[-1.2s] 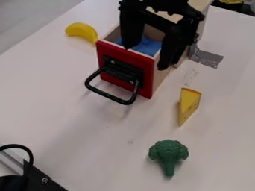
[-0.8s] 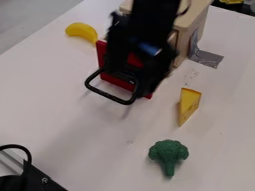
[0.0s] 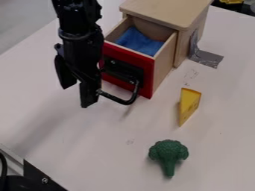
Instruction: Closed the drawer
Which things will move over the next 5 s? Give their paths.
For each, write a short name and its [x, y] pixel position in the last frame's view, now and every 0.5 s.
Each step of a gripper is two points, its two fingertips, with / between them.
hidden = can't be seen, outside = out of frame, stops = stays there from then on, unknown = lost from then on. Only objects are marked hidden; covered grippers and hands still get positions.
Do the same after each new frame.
red-fronted wooden drawer: [139, 55] [139, 55] [139, 55] [140, 52] [145, 45] [155, 35] [158, 31] [160, 29] stops
black robot gripper: [66, 88]/[85, 107] [78, 76]/[101, 90] [81, 70]/[105, 82] [83, 69]/[107, 79] [90, 65]/[113, 74] [101, 56]/[124, 64] [104, 52]/[127, 60] [105, 52]/[127, 60] [106, 60]/[129, 67] [108, 55]/[131, 62] [112, 47]/[134, 55]

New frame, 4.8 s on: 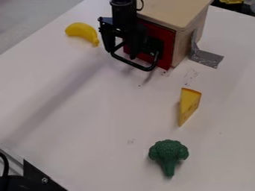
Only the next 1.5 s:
black robot gripper: [110, 52]/[132, 59] [113, 41]/[136, 49] [108, 37]/[133, 47] [99, 34]/[130, 43]

